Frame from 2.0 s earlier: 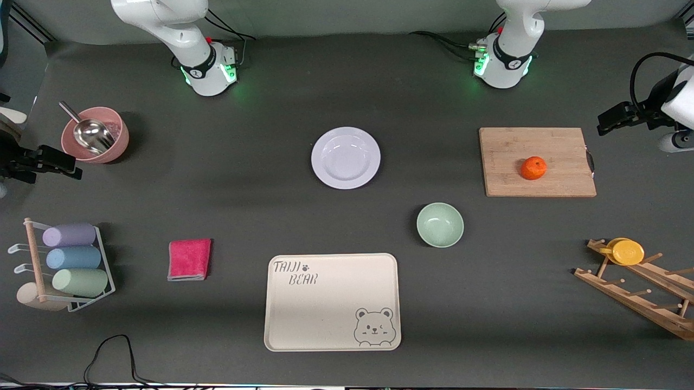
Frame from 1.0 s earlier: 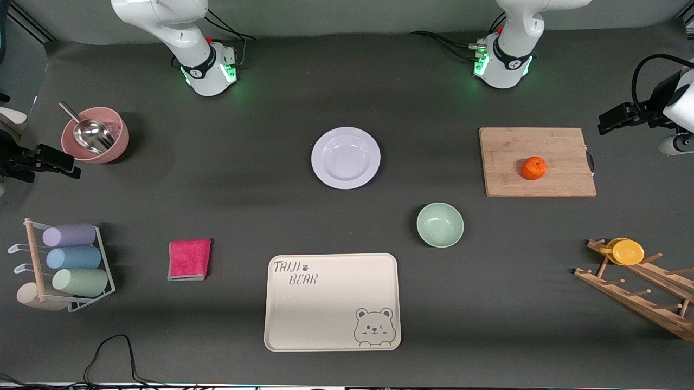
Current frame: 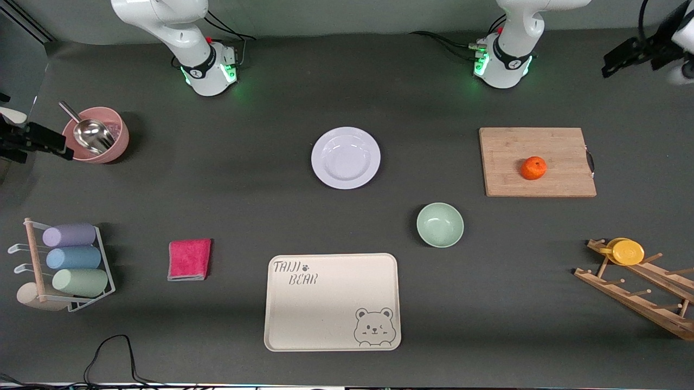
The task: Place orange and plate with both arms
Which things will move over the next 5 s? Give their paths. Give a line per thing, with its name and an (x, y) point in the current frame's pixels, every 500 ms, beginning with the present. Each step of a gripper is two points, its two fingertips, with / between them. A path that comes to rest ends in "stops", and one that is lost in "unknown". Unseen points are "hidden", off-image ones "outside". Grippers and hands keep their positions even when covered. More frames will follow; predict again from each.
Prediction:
orange: (534, 168) (534, 168) (534, 168) (534, 168) (535, 169) (539, 170) (576, 145) (631, 110) (567, 111) (451, 134) hidden
robot's left gripper: (605, 75)/(650, 68) (557, 129)/(591, 124) (536, 151)/(566, 147) (524, 167)/(552, 164) (523, 168)/(547, 165) (527, 169)/(547, 167) (559, 144)/(583, 142) (614, 105)/(646, 102) (569, 107)/(600, 103) (423, 136)/(449, 129) (357, 150)/(379, 141)
robot's right gripper: (28, 159)/(71, 156) (31, 117)/(73, 115) (54, 106)/(94, 102) (115, 114)/(145, 105) (176, 130)/(194, 116) (224, 142)/(231, 127) (248, 156)/(252, 142) (257, 155)/(260, 144) (259, 153)/(262, 143) stops

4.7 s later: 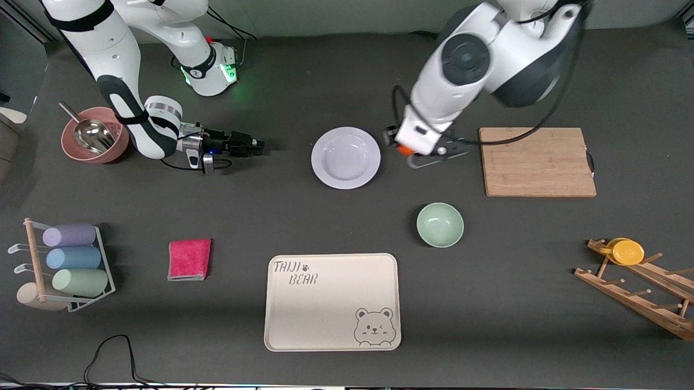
orange: (409, 144) hidden hidden hidden (348, 158) (348, 158) (348, 158) (348, 158) (349, 159) stops
robot's left gripper: (394, 144)/(418, 136) (345, 152)/(366, 144) (332, 156)/(351, 148) (334, 157)/(353, 150) (332, 160)/(357, 149) (361, 174)/(389, 161) (491, 178)/(529, 166) (601, 162)/(642, 156) (603, 145)/(646, 139) (603, 142)/(646, 135) (597, 142)/(641, 135)
robot's right gripper: (262, 152)/(264, 145) (263, 151)/(265, 146) (264, 151)/(266, 146) (264, 152)/(266, 146) (264, 152)/(266, 147) (277, 155)/(279, 150) (300, 157)/(302, 152) (318, 161)/(321, 156) (322, 160)/(322, 159) (323, 163)/(324, 163) (313, 160)/(313, 160)

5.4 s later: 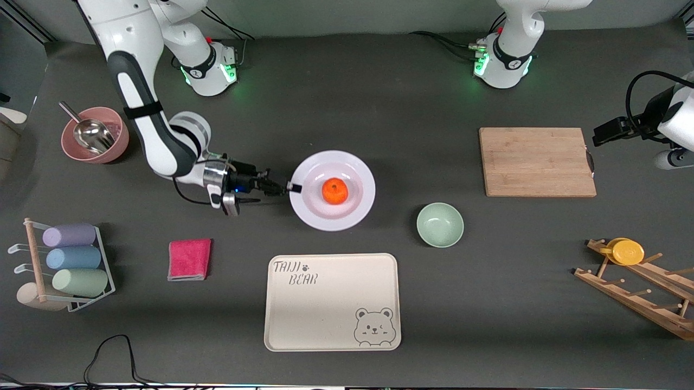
orange: (335, 191) (333, 258) (336, 296) stops
pale lavender plate: (333, 191) (331, 257) (333, 295) (334, 296) (333, 291) stops
robot's left gripper: (597, 142)/(641, 135) (596, 141)/(641, 134) (596, 140)/(640, 133) (595, 138)/(639, 132) (598, 136)/(642, 129) (599, 135)/(643, 128) (598, 134)/(642, 127) (601, 130)/(646, 123) stops
robot's right gripper: (303, 192)/(303, 191) (300, 253)/(301, 253) (301, 295)/(302, 295) (304, 294)/(304, 294) (304, 289)/(305, 289) (303, 290)/(305, 290) (286, 292)/(292, 291) (232, 280)/(247, 275) (137, 225)/(163, 215) (62, 178)/(100, 171) (47, 166)/(87, 162)

